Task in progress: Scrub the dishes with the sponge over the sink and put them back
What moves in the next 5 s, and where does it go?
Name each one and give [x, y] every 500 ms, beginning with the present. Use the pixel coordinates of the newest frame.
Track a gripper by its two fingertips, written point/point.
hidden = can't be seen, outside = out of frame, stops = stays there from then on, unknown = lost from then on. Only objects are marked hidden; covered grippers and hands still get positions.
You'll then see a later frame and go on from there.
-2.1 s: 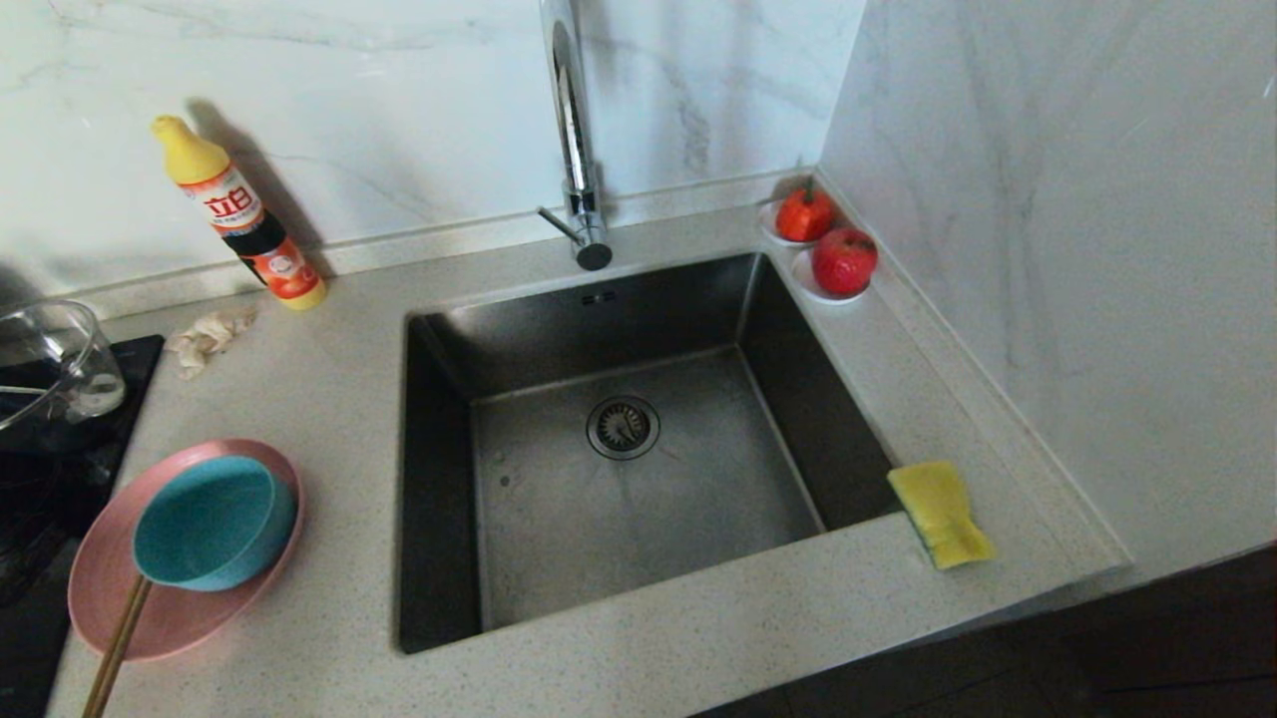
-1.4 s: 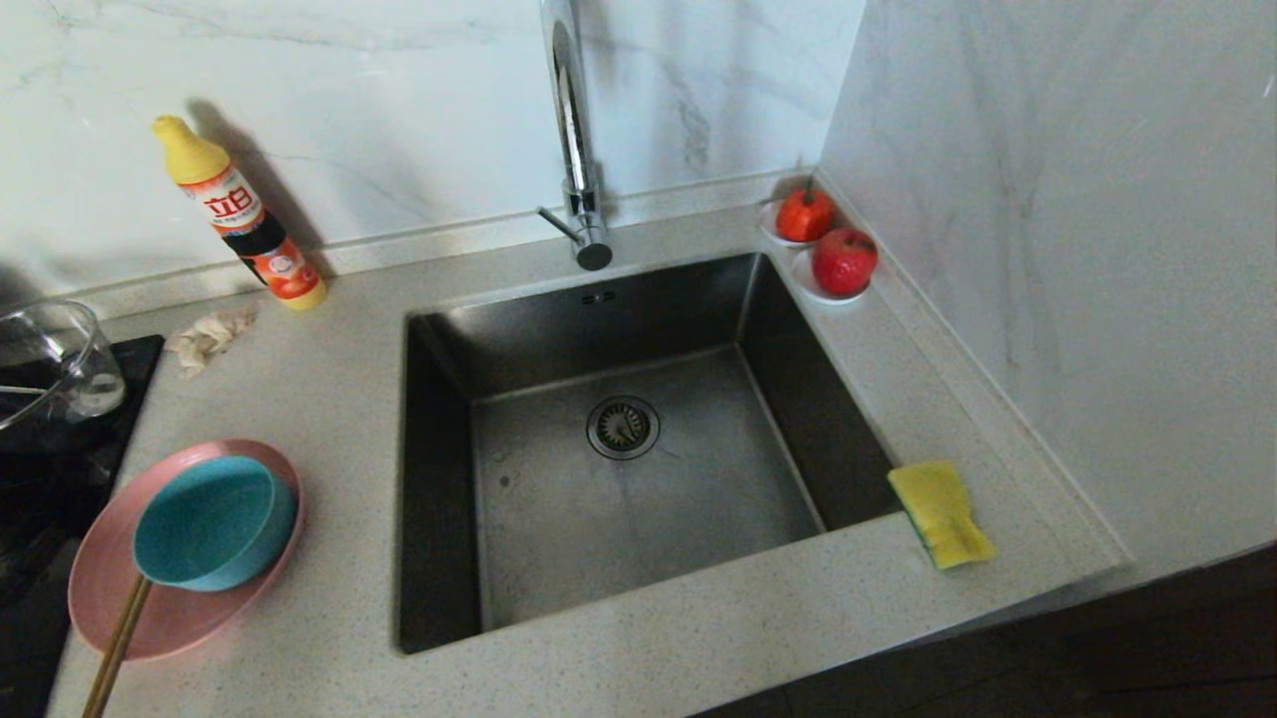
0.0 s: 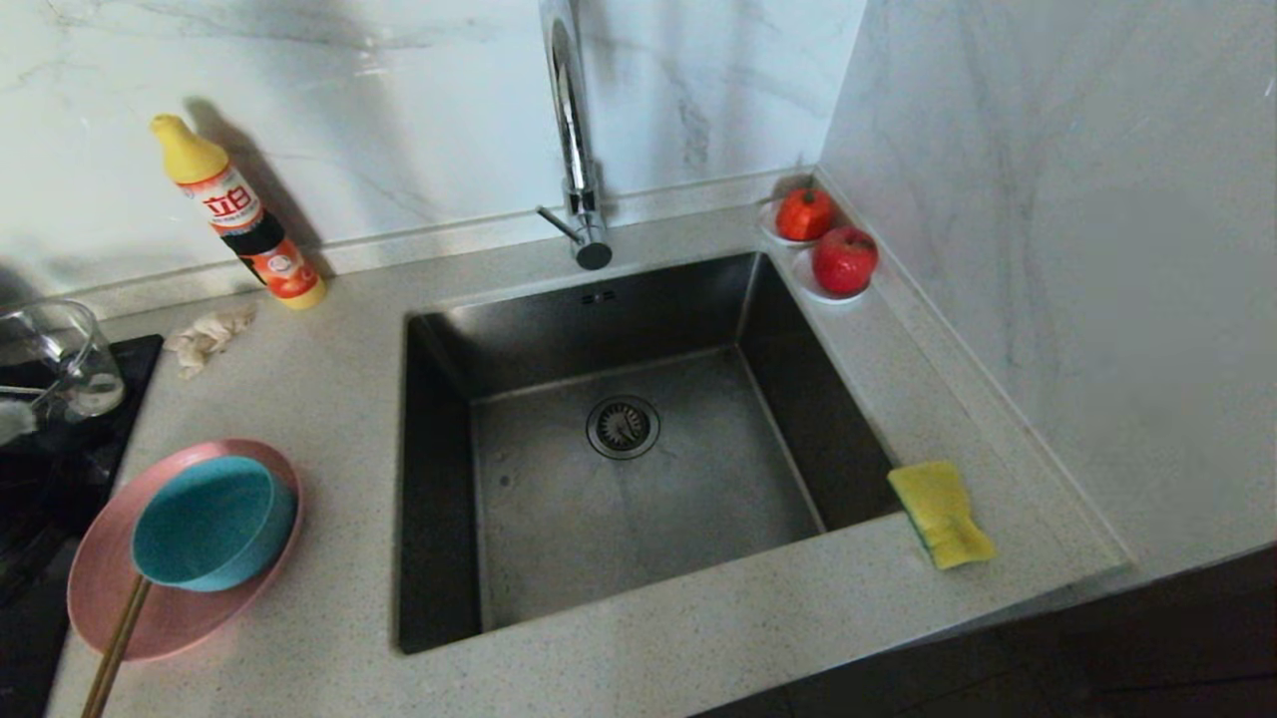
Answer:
robot's left gripper: [11, 411]/[14, 411] [218, 354]/[220, 353] [201, 354]/[242, 340] [195, 352]/[271, 316] [207, 338]/[291, 297] [211, 315]/[295, 274] [222, 303]/[306, 264] [227, 293]/[310, 256] [232, 293]/[313, 256] [237, 290]/[318, 255] [250, 281]/[311, 256]

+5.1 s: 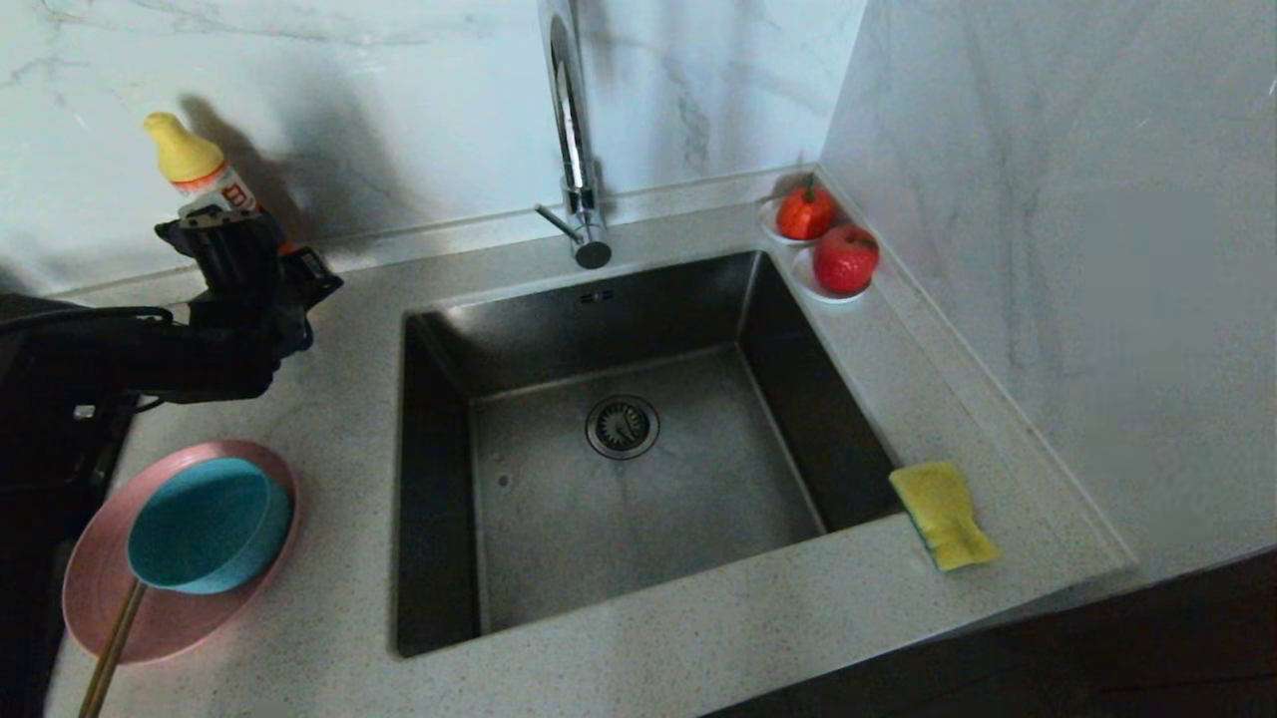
yellow and orange dish soap bottle: [239, 215] [239, 208] [239, 207] [239, 206] [237, 209] [231, 218] [235, 219] [242, 218] [245, 214] [207, 177] [139, 94]
robot's left gripper: [254, 278]/[308, 256] [261, 264]/[299, 248] [261, 260]/[299, 244] [259, 263]/[298, 247] [239, 266]/[296, 245] [232, 267]/[305, 238] [239, 274]/[317, 244] [256, 271]/[309, 251] [267, 270]/[306, 255] [228, 231]/[271, 215] [170, 165]/[220, 146]

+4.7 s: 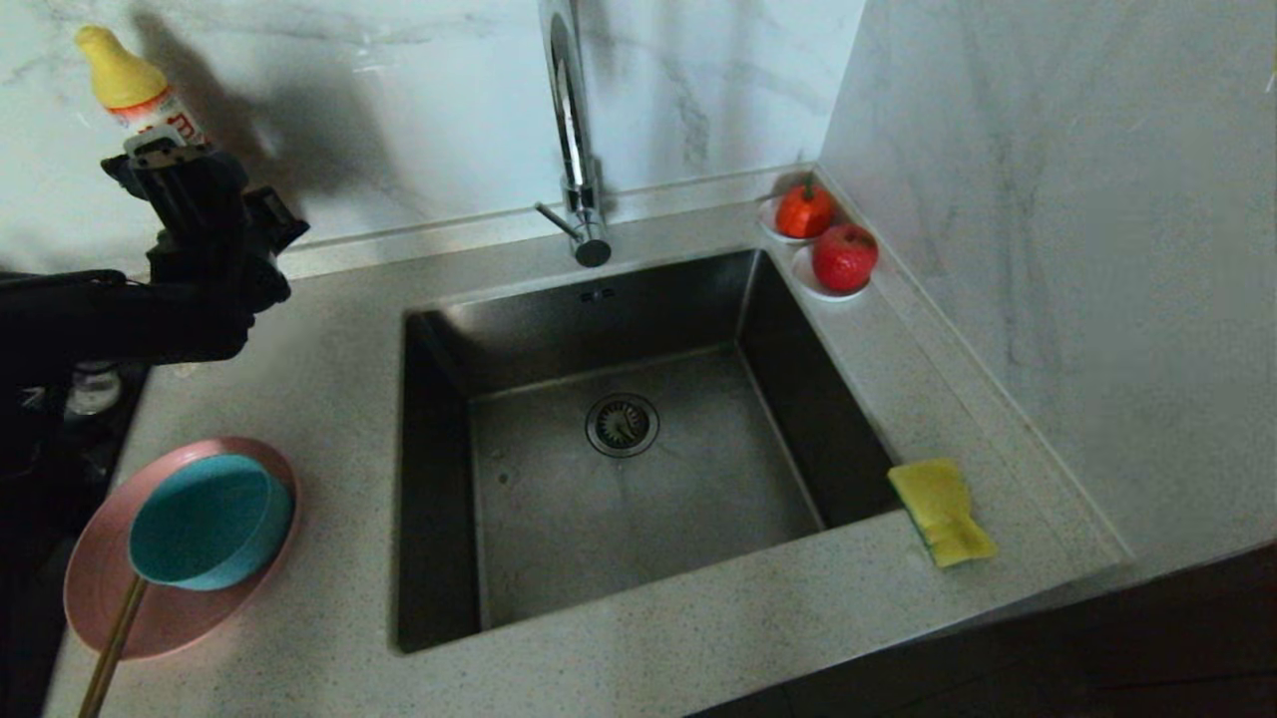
yellow and orange dish soap bottle: [188, 160] [115, 60] [67, 25] [43, 0] [132, 1] [266, 7] [396, 15] [541, 50] [701, 134] [806, 239] [860, 334]
robot's left gripper: [212, 216]/[256, 199] [140, 132]/[196, 113] [32, 11]/outside outside outside outside/[356, 38] [407, 65]/[491, 119] [513, 130]/[587, 188] [618, 212]/[681, 272] [664, 314]/[712, 376] [709, 381]/[746, 443]

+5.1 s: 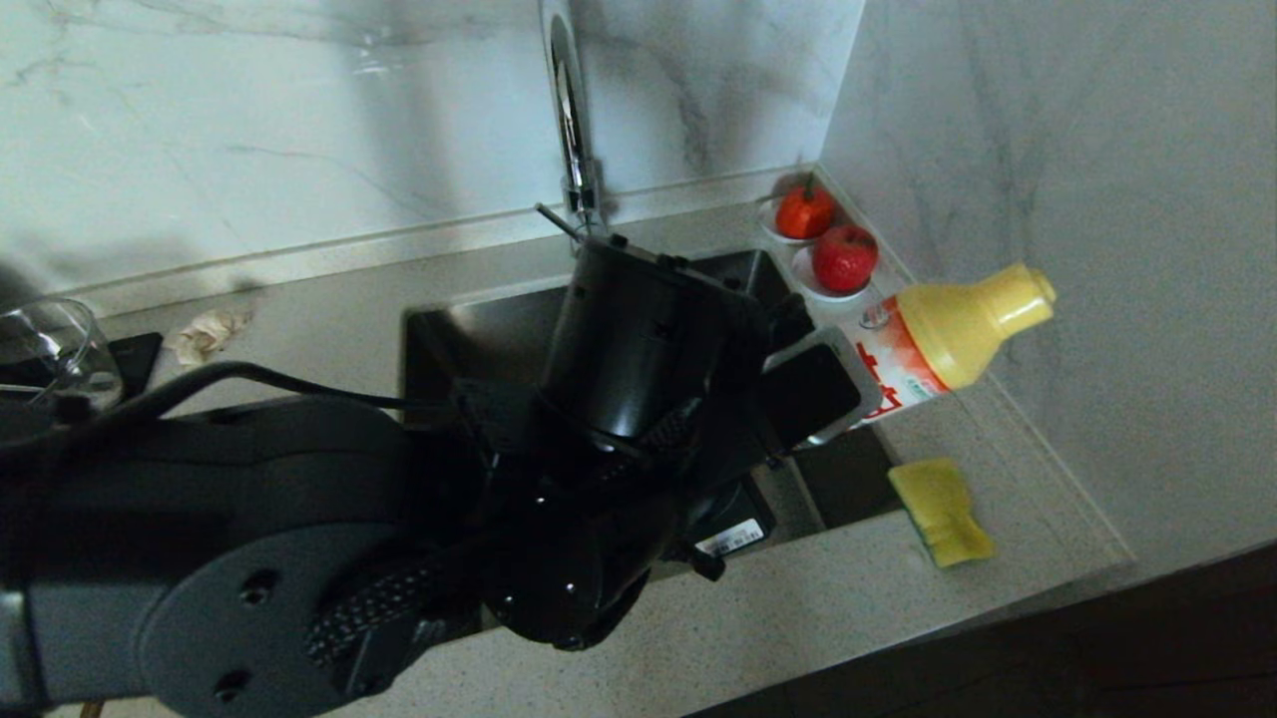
yellow and orange dish soap bottle: [872, 359] [899, 444] [889, 506] [865, 541] [862, 551] [870, 526] [875, 491] [864, 486] [853, 481] stops
yellow sponge: [940, 513] [940, 513] [940, 513] [940, 513] [940, 513] [939, 492] [936, 465] [929, 459] [923, 453] stops
robot's left gripper: [722, 399]/[756, 460] [761, 461]/[790, 521] [744, 508]/[766, 569] [740, 538]/[758, 599] [772, 542]/[790, 603] [783, 517]/[804, 575] [794, 490]/[818, 545] [796, 489]/[819, 543] [784, 475]/[806, 528] [785, 455]/[808, 508] [780, 458]/[799, 512]

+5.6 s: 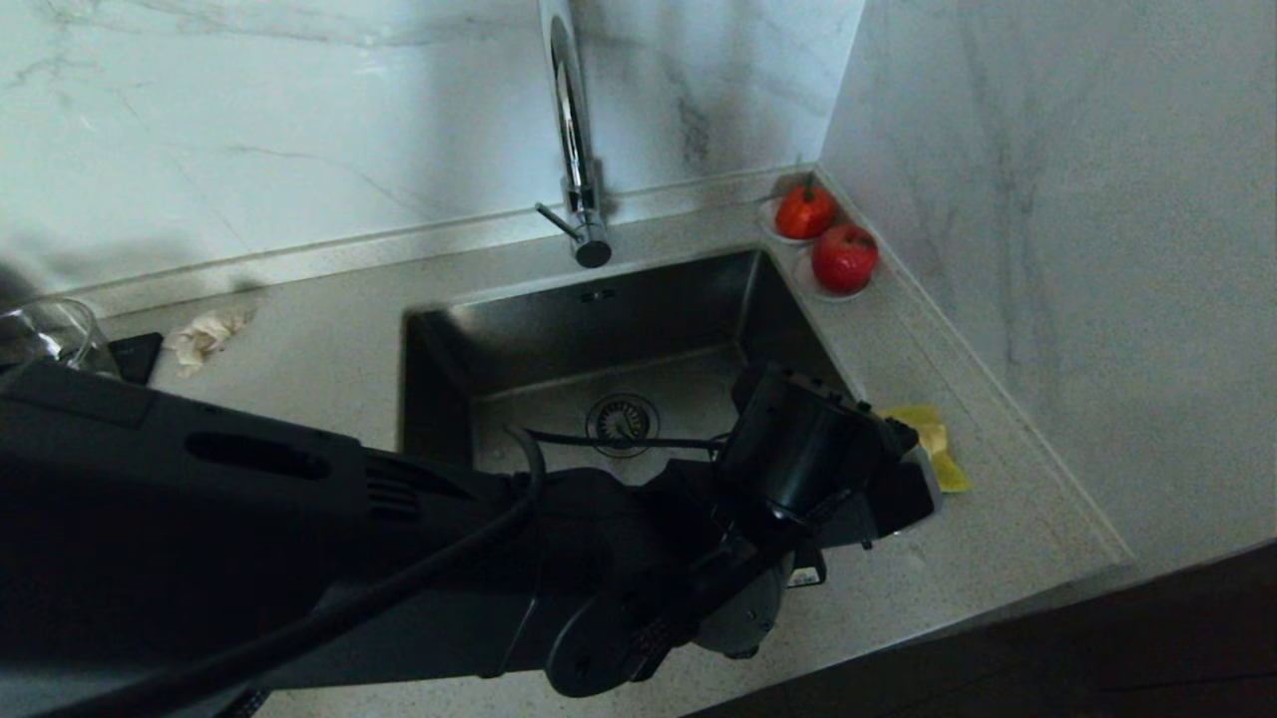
yellow and orange dish soap bottle: [844, 475] [840, 482] [838, 473] [842, 461] [842, 401] [842, 341] [840, 263] [822, 76] hidden hidden hidden
robot's left gripper: [781, 450]/[798, 506] [777, 458]/[793, 514] [773, 446]/[789, 501] [776, 437]/[795, 492] [775, 431]/[806, 479] [779, 394]/[821, 432] [778, 314]/[831, 343] [744, 154]/[817, 172] outside outside outside

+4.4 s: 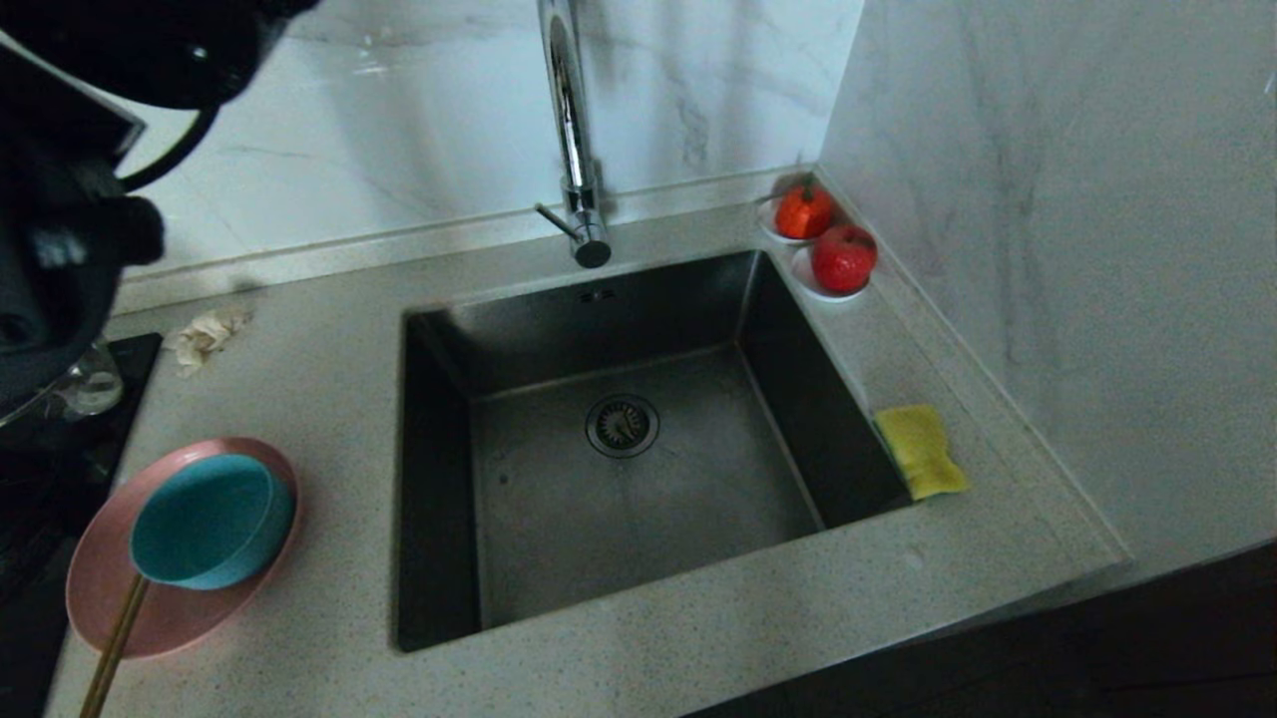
yellow and orange dish soap bottle: hidden hidden hidden hidden [7, 9] [32, 18] [69, 35] [121, 62] [140, 98] [151, 123] [166, 151]
robot's left gripper: outside outside outside outside outside/[37, 72] [3, 127]/[86, 120] [79, 125]/[149, 116] [123, 150]/[186, 144] [143, 179]/[203, 173] [142, 193]/[199, 182] [169, 216]/[221, 203]

